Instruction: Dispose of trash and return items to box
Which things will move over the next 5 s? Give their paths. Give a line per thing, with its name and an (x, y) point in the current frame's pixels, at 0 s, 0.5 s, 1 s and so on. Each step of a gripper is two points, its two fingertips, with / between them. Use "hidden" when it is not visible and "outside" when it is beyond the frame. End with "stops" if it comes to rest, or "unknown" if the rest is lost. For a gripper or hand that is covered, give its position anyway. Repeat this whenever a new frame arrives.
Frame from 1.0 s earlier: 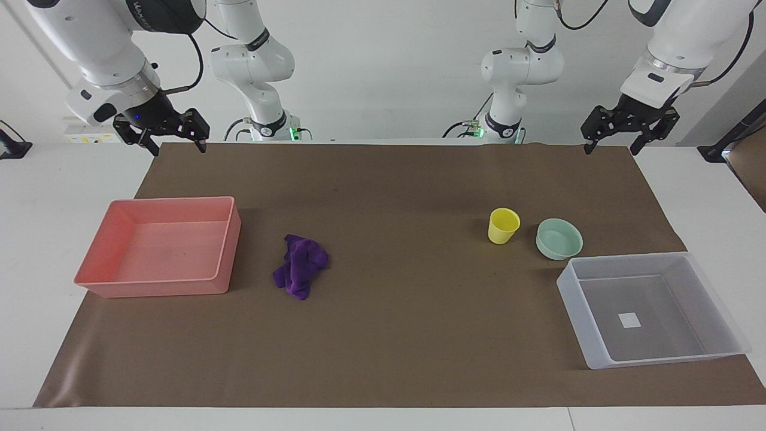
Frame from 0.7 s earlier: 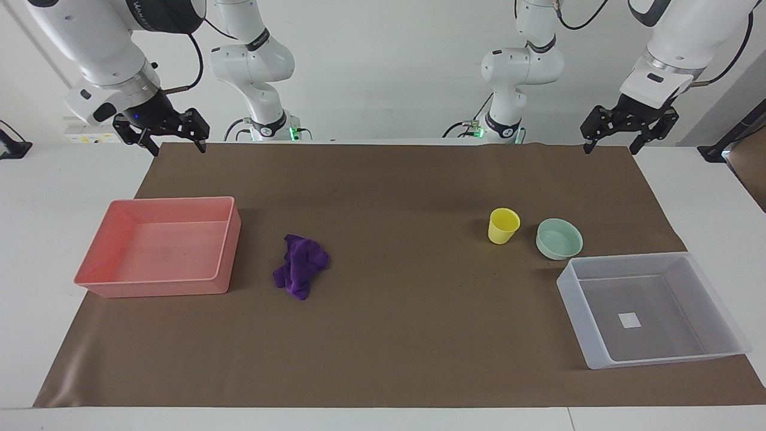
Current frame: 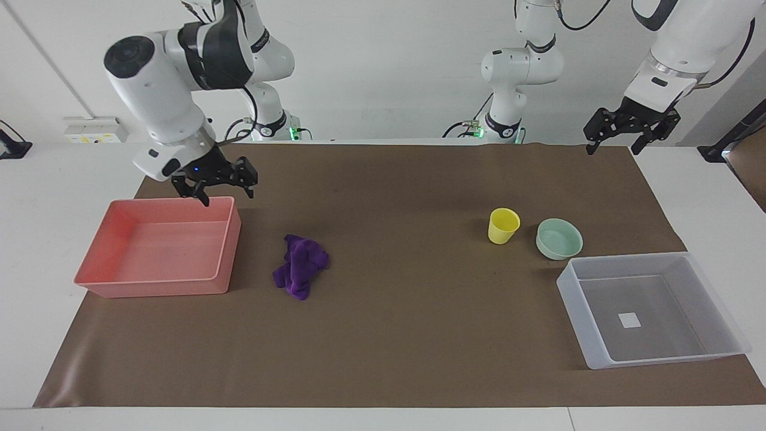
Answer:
purple cloth: (300, 266) (300, 266) (300, 267) (282, 264) (236, 237) (180, 227) (176, 238) (188, 246) (194, 250) stops
mint green bowl: (559, 238) (559, 238) (559, 238) (561, 233) (589, 230) (628, 269) (627, 311) (622, 313) stops
robot's left gripper: (592, 151)/(634, 151) (564, 193)/(597, 189) (568, 239)/(589, 234) (575, 241)/(577, 241) (606, 205)/(607, 205) (659, 273)/(659, 272) (638, 307)/(643, 304) (609, 239)/(639, 230) (523, 218)/(553, 213) (509, 221)/(537, 216) (515, 223)/(521, 222)
robot's right gripper: (209, 203)/(250, 197) (281, 253)/(316, 248) (292, 265)/(311, 263) (278, 265)/(282, 265) (244, 221)/(249, 220) (170, 212)/(175, 212) (176, 239)/(180, 239) (165, 240)/(193, 238) (181, 224)/(220, 219) (162, 184)/(203, 179) (160, 148)/(202, 143)

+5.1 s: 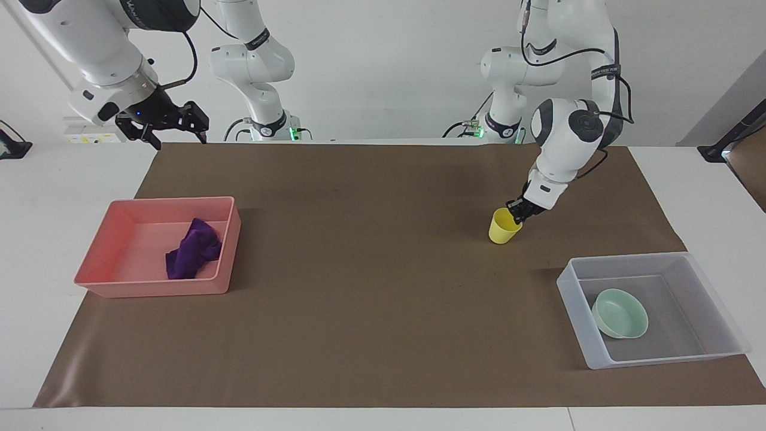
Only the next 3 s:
yellow cup: (505, 225) (547, 226) (658, 281) (632, 304) (628, 306) stops
robot's left gripper: (517, 223)/(520, 222) (565, 219)/(566, 219) (671, 271)/(672, 270) (644, 294)/(644, 294) (621, 287)/(639, 276) (616, 218)/(650, 207) (608, 151)/(650, 148)

